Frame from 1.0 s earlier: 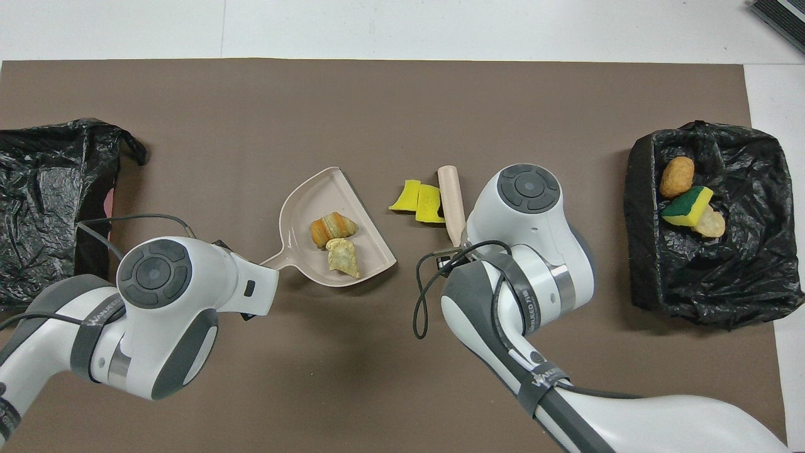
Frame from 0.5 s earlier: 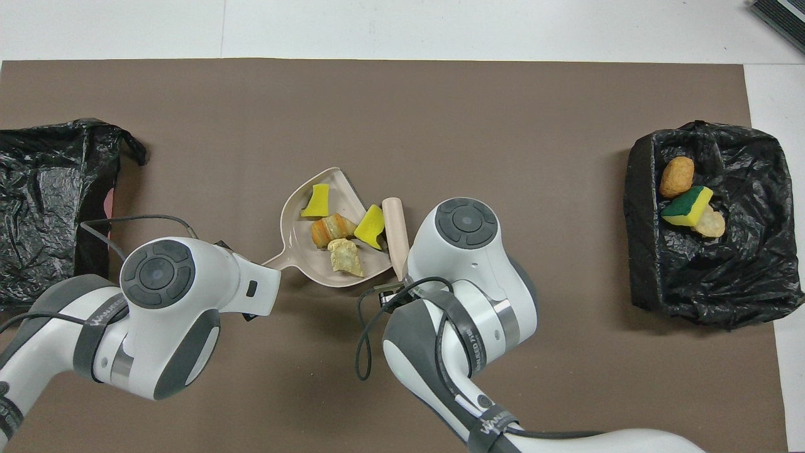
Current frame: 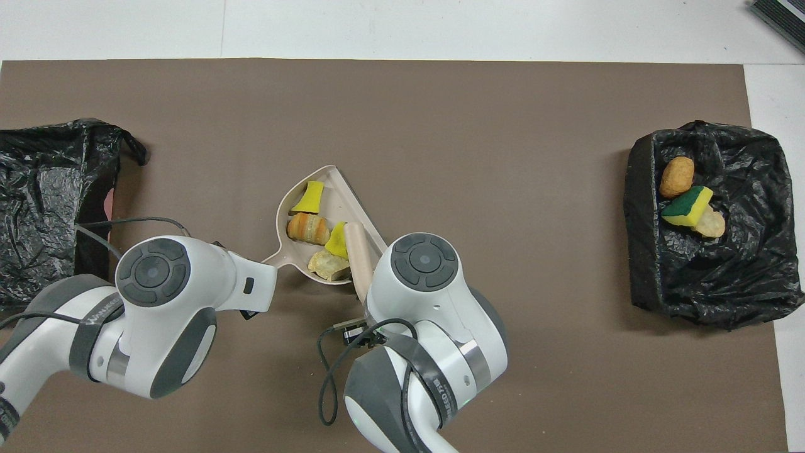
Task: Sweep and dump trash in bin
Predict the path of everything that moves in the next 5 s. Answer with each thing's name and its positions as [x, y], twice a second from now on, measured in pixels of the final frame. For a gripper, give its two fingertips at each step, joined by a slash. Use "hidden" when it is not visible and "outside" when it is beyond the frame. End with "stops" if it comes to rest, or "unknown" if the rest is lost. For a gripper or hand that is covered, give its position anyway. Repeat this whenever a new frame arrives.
beige dustpan: [320, 233] [296, 220] [288, 217] [249, 208] [182, 181] [55, 179] [0, 204] [0, 225] hidden hidden [4, 164]
beige hand brush: [369, 289] [369, 286] [367, 287] [373, 292] [370, 358] [357, 391] [364, 390] stops
yellow sponge piece: [308, 198] [277, 190] [265, 190] [226, 183] [152, 159] [19, 156] hidden hidden [1, 165] [1, 165] hidden
yellow sponge piece with green edge: [338, 239] [331, 234] [333, 229] [305, 211] [242, 171] [116, 151] [38, 187] [41, 210] [51, 225] [57, 229] [57, 229]
striped bread roll: [308, 229] [283, 219] [274, 218] [236, 210] [167, 187] [41, 184] hidden hidden [18, 200] stops
pale food chunk: [328, 263] [307, 247] [300, 243] [265, 231] [202, 202] [79, 193] [6, 218] [9, 234] [12, 243] stops
robot's left gripper: [250, 288]/[241, 274] [232, 285]/[221, 273] [228, 288]/[217, 278] [194, 284]/[181, 275] [126, 272]/[110, 264] [1, 278]/outside outside outside outside outside outside
robot's right gripper: [385, 338]/[372, 341] [391, 341]/[377, 344] [386, 341]/[371, 344] [391, 348]/[376, 351] [381, 415]/[365, 417] [365, 451]/[350, 451] [372, 447]/[359, 447] [374, 443]/[358, 443] [374, 434]/[350, 434] [431, 392]/[404, 390] [560, 327]/[513, 315]

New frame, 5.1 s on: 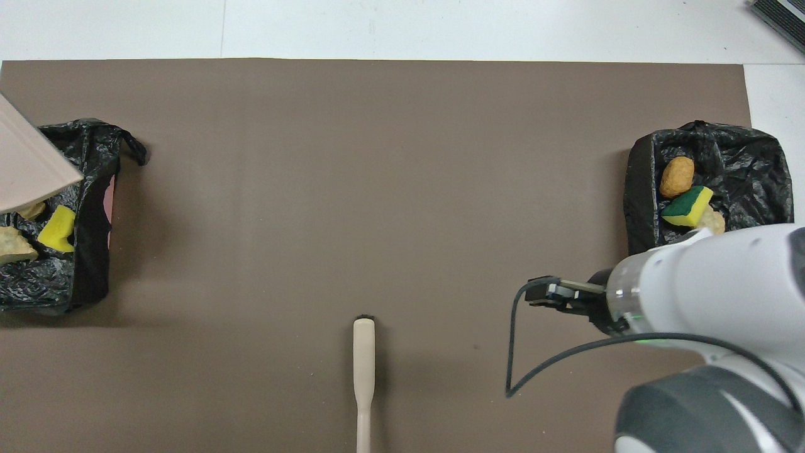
beige dustpan: [4, 164] [88, 127] [289, 161] [354, 172] [375, 177] stops
robot's left gripper: outside [54, 222]/[32, 216] [292, 247]/[273, 247] [365, 249]/[349, 249] [377, 251]/[361, 251] [383, 243]/[356, 243] [329, 213]/[277, 220] [173, 224]/[116, 228] [81, 224]/[20, 226] [45, 232]/outside [58, 222]/outside
robot's right gripper: [588, 313]/[535, 299] [681, 250]/[612, 234] [728, 220]/[653, 206] [741, 221]/[664, 208] [745, 215]/[667, 207] [734, 214]/[658, 208] [733, 222]/[657, 215] [738, 227]/[661, 220] [735, 224]/[659, 218] stops

